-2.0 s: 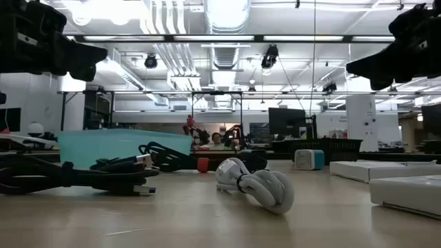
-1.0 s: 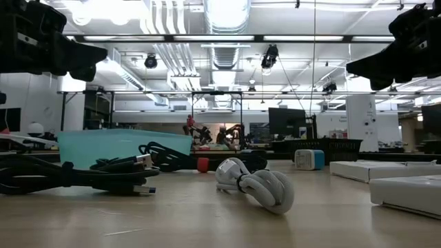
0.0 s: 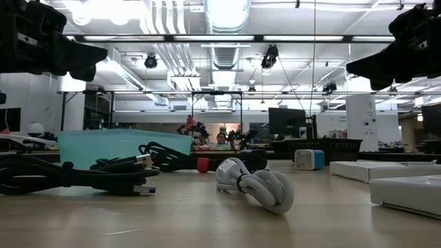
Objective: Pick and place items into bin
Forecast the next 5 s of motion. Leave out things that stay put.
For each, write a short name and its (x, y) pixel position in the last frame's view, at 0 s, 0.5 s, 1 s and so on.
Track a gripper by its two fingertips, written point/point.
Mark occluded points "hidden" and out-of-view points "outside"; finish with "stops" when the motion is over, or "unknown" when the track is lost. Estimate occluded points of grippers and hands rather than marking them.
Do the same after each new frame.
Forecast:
robot's left gripper: (108, 61)/(108, 61) (108, 59)/(108, 59) (108, 60)/(108, 60) (113, 51)/(109, 47) (131, 27)/(123, 15) (147, 32)/(141, 23) (154, 29)/(149, 18) stops
robot's right gripper: (345, 68)/(345, 68) (345, 68)/(345, 68) (345, 68)/(345, 68) (346, 64)/(344, 66) (340, 51)/(334, 61) (322, 66)/(317, 67) (304, 73)/(297, 71) (311, 96)/(299, 93) (317, 126)/(299, 120) (317, 143)/(298, 136) (318, 149)/(299, 145)

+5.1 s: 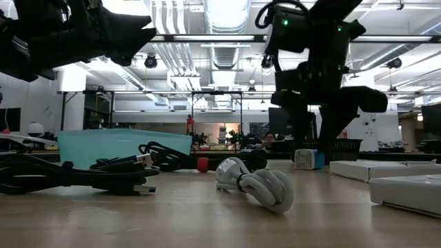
white and blue charger: (309, 160) (309, 160) (311, 160) (311, 160) (310, 156) (302, 128) (298, 93) (307, 86) (318, 97) (329, 113) (334, 120)
robot's right gripper: (319, 154)/(299, 149) (322, 162)/(300, 156) (318, 161)/(296, 156) (322, 164)/(301, 159) (318, 163)/(305, 160) (297, 129)/(289, 128) (290, 84)/(288, 86) (300, 83)/(304, 84) (318, 100)/(323, 100) (323, 113)/(328, 113) (329, 121)/(334, 122)

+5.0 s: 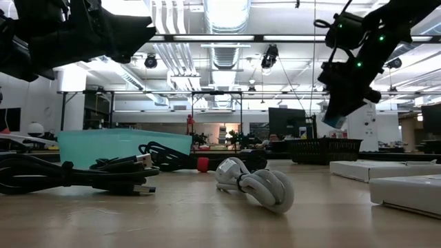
white and blue charger: (334, 120) (335, 124) (334, 134) (334, 135) (333, 134) hidden hidden hidden hidden hidden hidden
robot's right gripper: (328, 120)/(333, 121) (328, 123)/(333, 124) (328, 138)/(333, 138) (329, 136)/(334, 136) (326, 135)/(331, 136) (325, 135)/(332, 136) (303, 116)/(306, 118) (281, 94)/(289, 103) (262, 111)/(279, 122) (240, 139)/(259, 140) (243, 162)/(262, 160)

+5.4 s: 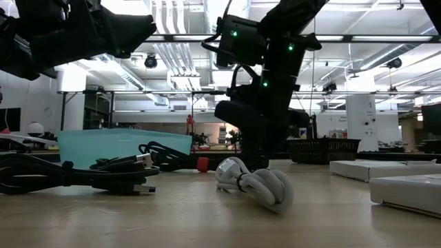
small black charger: (256, 161) (267, 143) (307, 92) (319, 103) (324, 120) (302, 123) (311, 132) hidden hidden hidden hidden
robot's left gripper: (156, 25)/(152, 19) (157, 26)/(152, 19) (157, 26)/(152, 19) (157, 26)/(153, 20) (157, 27)/(152, 20) (157, 25)/(153, 18) (157, 24)/(153, 18) (157, 24)/(153, 19) (157, 24)/(153, 19) (158, 29)/(154, 23) (191, 58)/(187, 52)
robot's right gripper: (249, 162)/(261, 160) (266, 141)/(274, 141) (305, 94)/(311, 94) (318, 106)/(323, 105) (321, 122)/(327, 121) (298, 126)/(305, 127) (308, 134)/(315, 134) (300, 132)/(314, 132) (252, 96)/(254, 102) (241, 51)/(240, 58) (247, 56)/(247, 65)

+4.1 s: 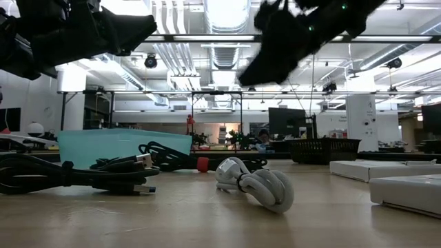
black cable with red strap: (201, 160) (201, 160) (201, 160) (201, 160) (200, 160) (199, 160) (199, 160) (198, 159) (198, 153) (199, 120) (181, 115)
robot's left gripper: (157, 24)/(153, 19) (161, 31)/(157, 24) (196, 65)/(192, 60) (192, 101)/(182, 98) (183, 142)/(172, 142) (178, 166)/(167, 170) (175, 166)/(170, 168) (173, 167)/(170, 168) (177, 158)/(175, 159) (180, 117)/(179, 118) (167, 106)/(166, 106)
robot's right gripper: (237, 77)/(238, 84) (246, 60)/(244, 66) (247, 58)/(247, 67) (247, 64)/(248, 72) (248, 70)/(249, 78) (249, 76)/(250, 83) stops

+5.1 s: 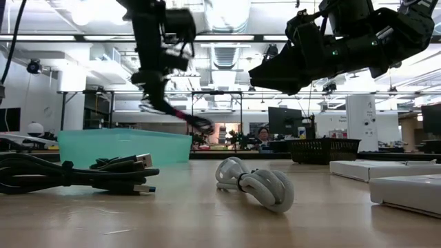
black cable with red strap: (176, 115) (158, 117) (143, 115) (143, 104) (140, 126) (131, 138) hidden hidden hidden hidden hidden
robot's left gripper: (159, 109)/(158, 110) (142, 114)/(143, 115) (128, 110)/(129, 110) (131, 101)/(132, 101) (121, 125)/(123, 125) (113, 129)/(115, 131) (116, 126)/(119, 130) (128, 122)/(129, 122) (140, 116)/(130, 115) (134, 111)/(110, 110) (127, 141)/(101, 144)
robot's right gripper: (249, 75)/(249, 82) (249, 76)/(250, 83) (249, 76)/(250, 83) (250, 80)/(251, 88) stops

